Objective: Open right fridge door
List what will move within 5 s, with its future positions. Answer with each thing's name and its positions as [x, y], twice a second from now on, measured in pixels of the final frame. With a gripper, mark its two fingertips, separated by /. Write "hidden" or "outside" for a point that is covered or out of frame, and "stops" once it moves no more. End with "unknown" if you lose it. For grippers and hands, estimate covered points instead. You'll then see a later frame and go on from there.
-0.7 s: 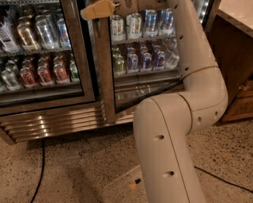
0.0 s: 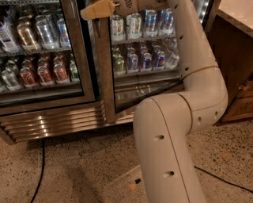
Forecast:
robot gripper: [83, 14]/[87, 18] [82, 15]/[86, 19] [81, 16]/[85, 20] [82, 15]/[86, 19] [81, 15]/[86, 19] [82, 16]/[87, 20] [83, 16]/[87, 20] [84, 16]/[89, 20] [87, 17]/[91, 21] [89, 18]/[94, 21] [91, 18]/[96, 21]

